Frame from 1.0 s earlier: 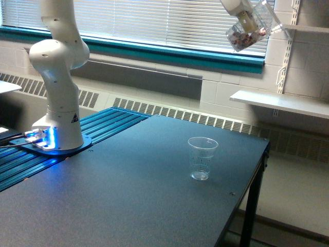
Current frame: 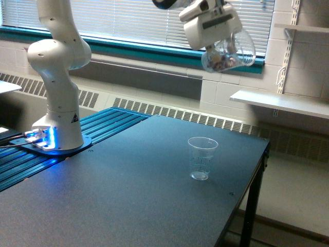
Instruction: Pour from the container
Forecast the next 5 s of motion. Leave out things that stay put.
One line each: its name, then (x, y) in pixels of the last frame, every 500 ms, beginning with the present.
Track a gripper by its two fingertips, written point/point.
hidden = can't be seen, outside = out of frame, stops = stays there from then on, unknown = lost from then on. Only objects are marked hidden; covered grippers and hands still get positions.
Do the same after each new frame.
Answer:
clear plastic jar: (229, 51) (224, 65) (221, 70) (211, 83) (201, 98) (200, 104) (199, 105) (199, 105) (200, 105) (201, 105) (204, 105)
pile of wrapped candies: (222, 63) (216, 75) (213, 78) (205, 87) (196, 99) (197, 104) (196, 105) (198, 128) (198, 153) (198, 171) (198, 174)
red and white wrapped candy: (218, 63) (213, 76) (211, 78) (203, 87) (195, 99) (196, 103) (196, 104) (197, 104) (182, 150) (159, 185) (127, 197)
gripper: (225, 55)/(227, 54) (220, 70)/(221, 70) (218, 75)/(219, 74) (209, 85)/(211, 84) (197, 100)/(199, 99) (196, 104)/(198, 103) (196, 103)/(198, 102) (198, 101)/(200, 101) (198, 103)/(200, 103) (202, 100)/(204, 100) (204, 101)/(206, 101)

